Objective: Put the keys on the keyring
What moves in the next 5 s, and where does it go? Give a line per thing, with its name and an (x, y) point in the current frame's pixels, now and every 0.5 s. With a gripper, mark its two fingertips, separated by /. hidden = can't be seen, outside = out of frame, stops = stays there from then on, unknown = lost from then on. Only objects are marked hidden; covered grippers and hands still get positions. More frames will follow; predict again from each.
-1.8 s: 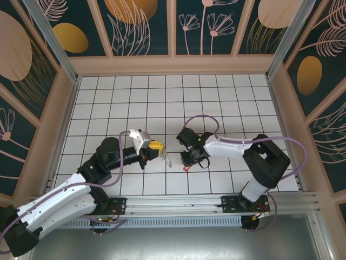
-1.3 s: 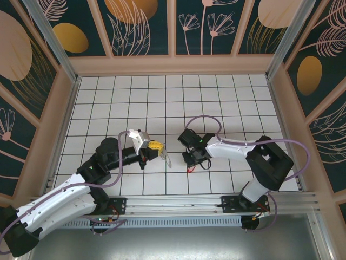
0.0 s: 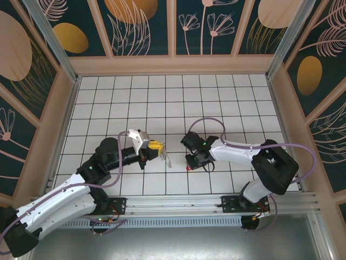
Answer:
metal plate with keyrings: (166, 157) (166, 157) (166, 157) (166, 157) (165, 159) (168, 161) (169, 163) stops
key with red tag: (190, 167) (193, 167) (196, 166) (192, 165) (184, 158) (177, 154) (175, 155) stops
robot's left gripper: (163, 146)/(163, 146) (163, 146)/(163, 146) (163, 146)/(163, 146) (163, 146)/(163, 146) (163, 145)/(163, 145) (166, 152)/(166, 152) (167, 154)/(167, 154) stops
robot's right gripper: (193, 164)/(196, 163) (194, 164)/(195, 163) (195, 164)/(197, 163) (195, 160)/(196, 160) (178, 152)/(178, 152) (174, 149)/(174, 149) (172, 155)/(172, 155) stops

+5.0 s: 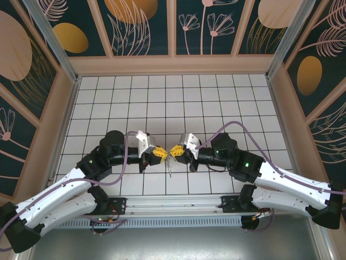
robot's right gripper: (171, 152)/(171, 152) (171, 153)/(171, 152) (170, 153)/(170, 153) (170, 154)/(170, 154) (170, 155)/(170, 155) (170, 156)/(170, 155) (170, 156)/(170, 156) (171, 158)/(171, 158) (172, 160)/(172, 160) (173, 156)/(174, 156) (171, 154)/(171, 154)

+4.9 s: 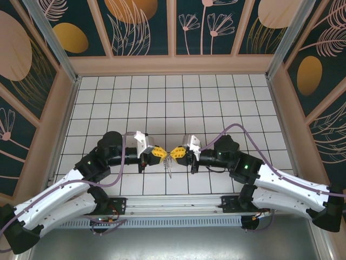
metal plate with keyrings: (168, 165) (168, 165) (169, 165) (166, 161) (165, 157) (165, 155) (164, 153) (164, 152) stops
key with red tag: (174, 155) (173, 155) (174, 154) (173, 155) (171, 152) (169, 148) (169, 145) (168, 142) stops
robot's left gripper: (167, 154)/(167, 154) (167, 154)/(167, 154) (167, 154)/(167, 154) (164, 149)/(164, 149) (162, 146)/(162, 146) (162, 144)/(162, 144) (163, 141)/(163, 141) (163, 139)/(163, 139) stops
robot's right gripper: (171, 154)/(171, 154) (171, 154)/(171, 154) (172, 153)/(172, 153) (173, 155)/(173, 155) (168, 153)/(168, 153) (168, 146)/(169, 146) (167, 145)/(167, 145) (167, 140)/(167, 139) (166, 137)/(166, 137) stops

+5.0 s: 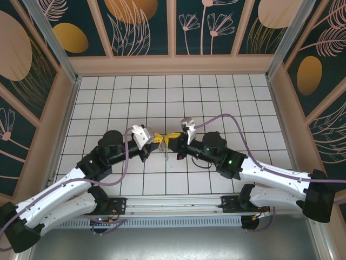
metal plate with keyrings: (164, 149) (164, 150) (165, 150) (165, 150) (164, 151) (163, 151) (163, 158) (163, 161) (161, 161) (170, 153) (170, 157)
key with red tag: (167, 139) (168, 139) (168, 139) (168, 140) (167, 141) (165, 145) (165, 151) (164, 153) (163, 151) (166, 146) (171, 150)
robot's left gripper: (163, 138)/(163, 138) (163, 138)/(163, 138) (162, 138)/(162, 138) (162, 138)/(162, 138) (161, 140)/(161, 140) (160, 139)/(160, 139) (162, 144)/(162, 144) (164, 147)/(164, 147) (165, 145)/(165, 145) (162, 138)/(164, 145) (164, 140)/(165, 146)
robot's right gripper: (166, 137)/(166, 137) (167, 137)/(167, 137) (167, 137)/(167, 136) (167, 137)/(167, 137) (166, 139)/(166, 139) (168, 140)/(170, 138) (169, 148)/(172, 140) (165, 149)/(166, 145) (166, 147)/(166, 147) (170, 140)/(170, 140) (172, 147)/(172, 147)

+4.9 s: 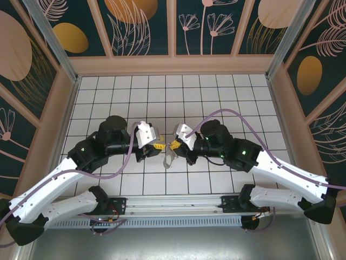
key with red tag: (171, 150) (169, 151) (170, 152) (171, 152) (172, 153) (172, 153) (171, 157) (170, 155) (169, 154) (167, 153) (168, 150)
robot's left gripper: (164, 140)/(165, 146) (168, 146)/(168, 147) (167, 147)/(167, 147) (167, 146)/(167, 146) (167, 147)/(167, 147) (166, 147)/(166, 147) (167, 150)/(167, 150) (167, 147)/(167, 149) (165, 148)/(165, 148) (165, 148)/(165, 148) (165, 143)/(166, 149)

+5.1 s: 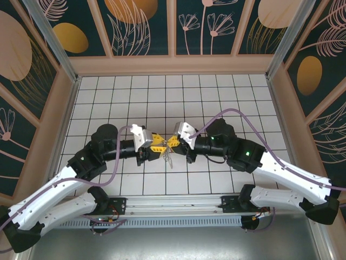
key with red tag: (168, 149) (167, 152) (169, 152) (169, 152) (170, 152) (170, 152) (171, 152) (171, 152) (172, 151) stops
robot's left gripper: (165, 141)/(166, 148) (165, 142)/(166, 145) (165, 147)/(165, 147) (167, 146)/(167, 146) (167, 143)/(167, 146) (166, 145)/(167, 147) (167, 146)/(167, 146) (168, 144)/(168, 144) (171, 142)/(171, 144) (170, 141)/(171, 145) (171, 145)/(171, 145)

